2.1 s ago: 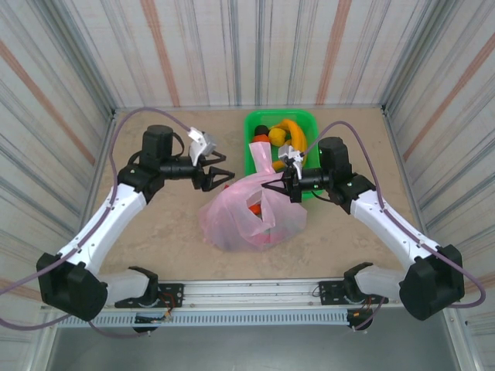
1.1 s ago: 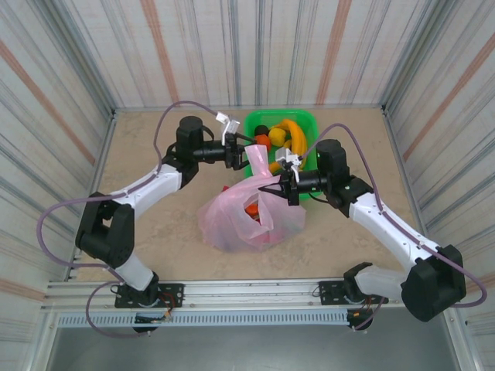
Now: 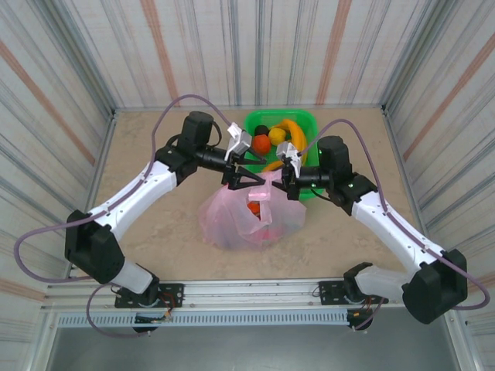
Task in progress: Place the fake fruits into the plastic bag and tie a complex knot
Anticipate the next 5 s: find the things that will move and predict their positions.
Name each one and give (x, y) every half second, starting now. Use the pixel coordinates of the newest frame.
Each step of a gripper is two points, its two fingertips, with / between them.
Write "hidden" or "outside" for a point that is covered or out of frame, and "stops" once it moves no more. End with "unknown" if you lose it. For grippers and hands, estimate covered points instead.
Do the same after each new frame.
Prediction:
robot's left gripper: (265, 164)/(263, 182) (262, 170)/(263, 185) (263, 177)/(263, 180) (262, 178)/(262, 178) (257, 181)/(257, 181) (251, 185)/(251, 186) (247, 183)/(247, 183) (245, 180)/(245, 180) (243, 170)/(243, 179) (215, 146)/(226, 169) (197, 164)/(214, 174)
robot's right gripper: (261, 179)/(261, 179) (263, 176)/(263, 176) (264, 175)/(264, 175) (268, 173)/(269, 170) (292, 192)/(300, 177) (275, 199)/(282, 176) (258, 193)/(262, 176) (250, 185)/(251, 181) (251, 177)/(251, 176) (254, 172)/(254, 172) (249, 174)/(249, 174)

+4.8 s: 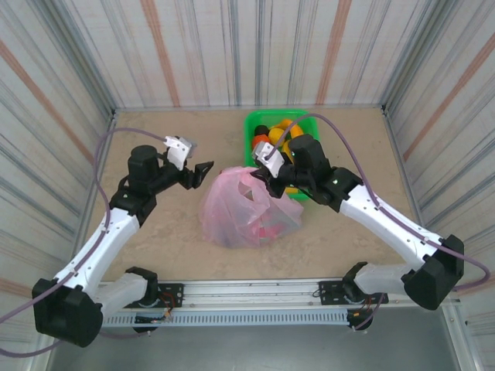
pink plastic bag: (247, 209) (244, 210) (240, 214) (235, 214) (232, 214) stops
robot's left gripper: (196, 151)/(212, 163) (200, 171)/(217, 183) (209, 179)/(226, 191) (206, 179)/(226, 188) (202, 180)/(223, 188) (183, 180)/(208, 186) (158, 170)/(182, 166) (193, 178)/(199, 166) (201, 180)/(204, 173) (204, 176)/(204, 176) (204, 176)/(204, 176)
robot's right gripper: (252, 174)/(252, 174) (243, 173)/(243, 173) (230, 177)/(230, 177) (219, 174)/(219, 174) (216, 174)/(216, 174) (214, 176)/(214, 176) stops

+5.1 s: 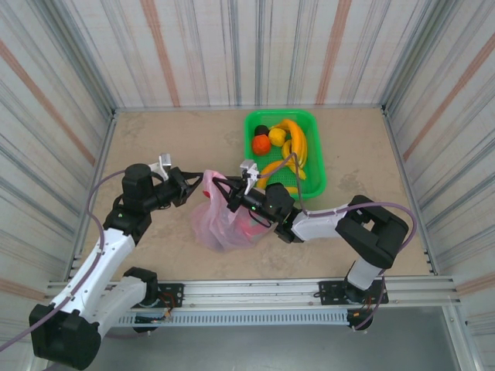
robot's right gripper: (214, 179)/(215, 178) (222, 175)/(235, 166) (242, 175)/(251, 168) (234, 207)/(240, 203) (229, 205)/(236, 201) (229, 202)/(238, 197) (230, 201)/(239, 197) (228, 198)/(238, 193) (226, 194)/(235, 189) (230, 190)/(230, 190) (240, 196)/(241, 196)

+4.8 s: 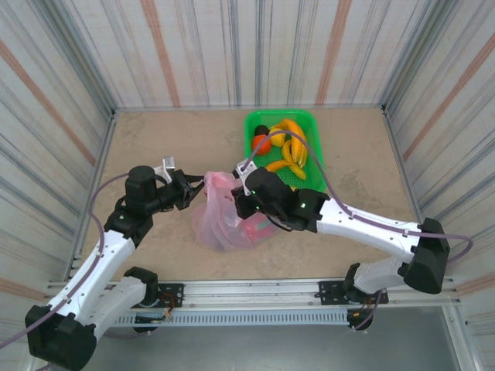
robot's left gripper: (207, 179)/(207, 179) (203, 180)/(203, 180) (194, 182)/(194, 182) (193, 189)/(193, 189) (178, 188)/(187, 179) (191, 194)/(196, 176) (207, 182)/(209, 175) (208, 178)/(208, 177) (202, 178)/(202, 178) (193, 193)/(193, 193) (189, 193)/(191, 186)
robot's right gripper: (233, 193)/(233, 193) (255, 199)/(255, 199) (284, 204)/(285, 204) (287, 210)/(287, 210) (286, 210)/(301, 205) (281, 212)/(301, 205) (271, 222)/(292, 215) (270, 215)/(277, 211) (282, 209)/(282, 209) (296, 213)/(296, 213) (290, 212)/(293, 212)

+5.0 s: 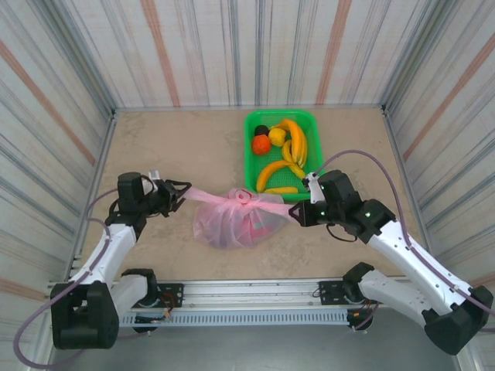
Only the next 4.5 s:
robot's left gripper: (188, 193)/(190, 185) (163, 188)/(169, 175) (140, 184)/(154, 169) (128, 182)/(150, 169) (130, 187)/(154, 177) (131, 187)/(155, 177) (138, 185)/(164, 178) (143, 181)/(169, 179) (151, 180)/(176, 181) (152, 170)/(177, 171)
robot's right gripper: (290, 212)/(294, 212) (300, 199)/(326, 195) (329, 185)/(360, 188) (345, 185)/(372, 195) (332, 178)/(357, 183) (327, 177)/(352, 178) (331, 166)/(356, 169) stops

